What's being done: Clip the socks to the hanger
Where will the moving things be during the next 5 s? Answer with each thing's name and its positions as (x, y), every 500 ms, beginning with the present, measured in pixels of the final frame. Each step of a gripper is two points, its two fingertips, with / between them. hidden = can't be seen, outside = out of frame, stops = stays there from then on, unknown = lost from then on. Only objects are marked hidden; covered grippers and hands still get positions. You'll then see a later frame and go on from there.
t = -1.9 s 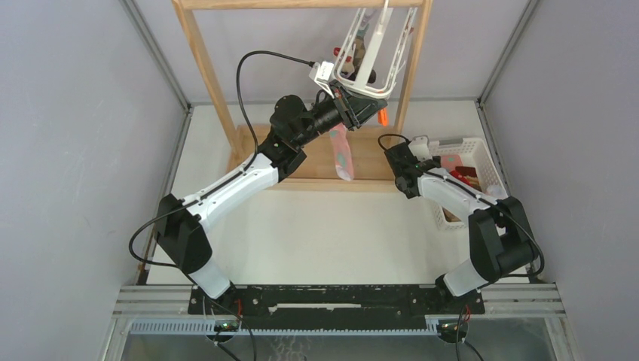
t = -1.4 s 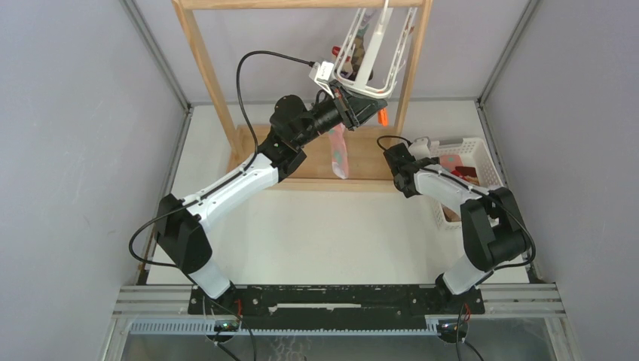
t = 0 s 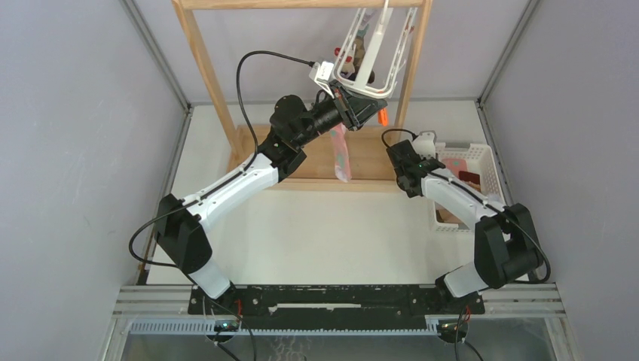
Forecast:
red Santa sock: (462, 179) (454, 176) (446, 173) (438, 170) (430, 167) (421, 165) (413, 162) (405, 159) (397, 156) (389, 153) (380, 151)
right gripper: (410, 195)/(400, 186) (408, 190)/(399, 181) (406, 184)/(398, 176) (403, 178)/(396, 170) (401, 172)/(395, 165) (399, 166)/(394, 160) (396, 160)/(392, 154) (394, 154)/(391, 149) (392, 148)/(390, 143) (389, 142)/(388, 138) (387, 136)/(387, 133)

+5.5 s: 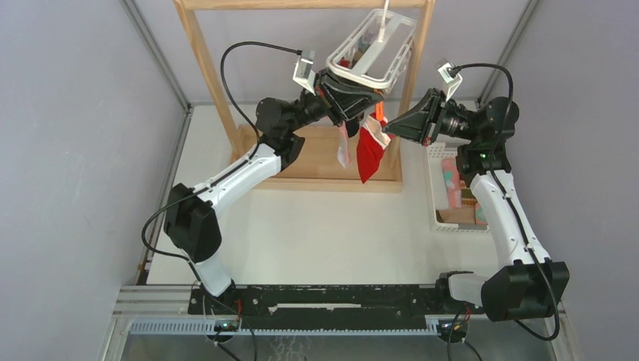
red Santa sock: (371, 148) (371, 151) (370, 154) (369, 157) (369, 160) (368, 164) (367, 167) (367, 170) (370, 169) (376, 165) (376, 162)
white clip hanger: (373, 51) (375, 51) (377, 51) (379, 52) (381, 52) (383, 52) (385, 52) (386, 53) stops
left gripper: (382, 99)/(378, 93) (383, 100)/(379, 94) (384, 100)/(380, 94) (385, 101)/(381, 95) (386, 102)/(382, 96) (387, 103)/(383, 97) (388, 104)/(384, 98) (389, 104)/(385, 98) (390, 105)/(386, 99) stops
right gripper: (384, 130)/(385, 127) (383, 133)/(384, 130) (381, 136)/(382, 133) (379, 138)/(381, 135) (377, 141)/(379, 138) (376, 144)/(377, 141) (374, 147)/(376, 144) (372, 150)/(374, 147) (370, 150)/(373, 146) (370, 146)/(373, 142) (375, 140)/(378, 137)

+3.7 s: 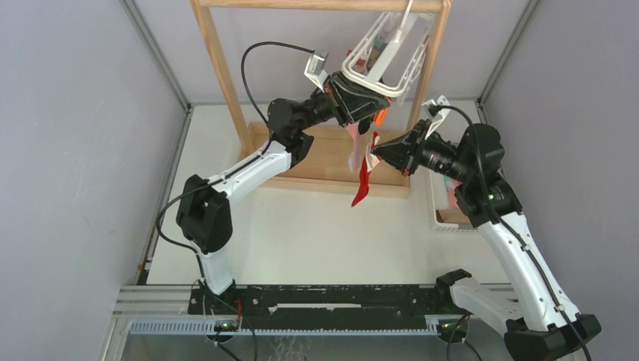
red Santa sock: (366, 172) (374, 167) (376, 164) (376, 160) (395, 180) (410, 195) stops
right gripper: (371, 152)/(373, 149) (369, 148)/(372, 144) (372, 143)/(376, 139) (377, 137)/(381, 134) (389, 161)/(398, 162) (395, 174)/(408, 179) (386, 157)/(399, 163) (380, 164)/(393, 169) (380, 152)/(391, 156) (379, 129)/(383, 127) (387, 126)/(391, 123)

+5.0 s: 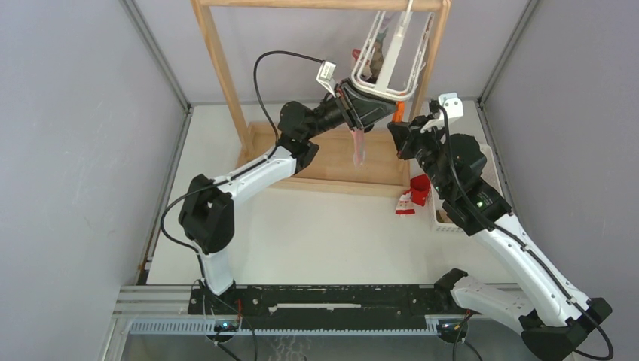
left gripper: (397, 107)/(393, 101) (401, 112)/(396, 104) (404, 108)/(399, 102) (406, 102)/(401, 97) (407, 101)/(402, 96) (411, 105)/(406, 100) (412, 112)/(406, 106) (412, 113)/(407, 108) (409, 111)/(404, 106) (405, 109)/(400, 104) (403, 105)/(398, 100)

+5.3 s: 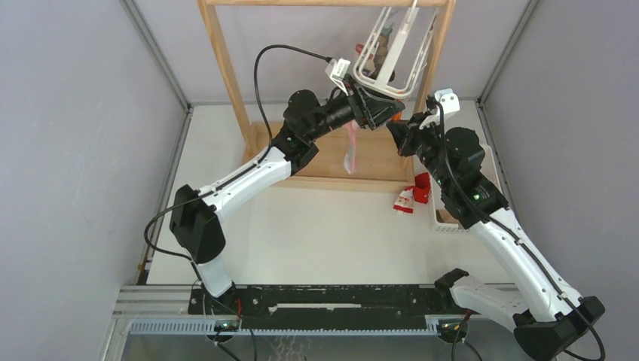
right gripper: (386, 124)/(390, 121) (388, 123)/(392, 121) (389, 123)/(393, 121) (389, 123)/(393, 121) (390, 123)/(394, 121) (390, 123)/(394, 121) (390, 124)/(394, 122) (391, 126)/(395, 124) (394, 129)/(398, 126) (395, 133)/(399, 130) (393, 144)/(400, 142)

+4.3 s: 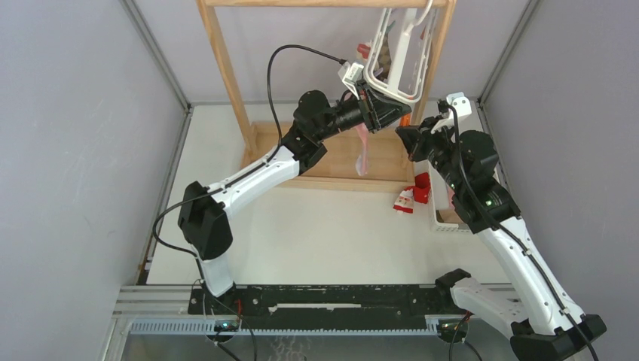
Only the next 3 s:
right gripper: (395, 130)/(399, 127) (394, 140)/(400, 139) (392, 151)/(400, 150) (391, 162)/(400, 162) (389, 173)/(401, 174) (388, 184)/(401, 186) (386, 194)/(401, 198)

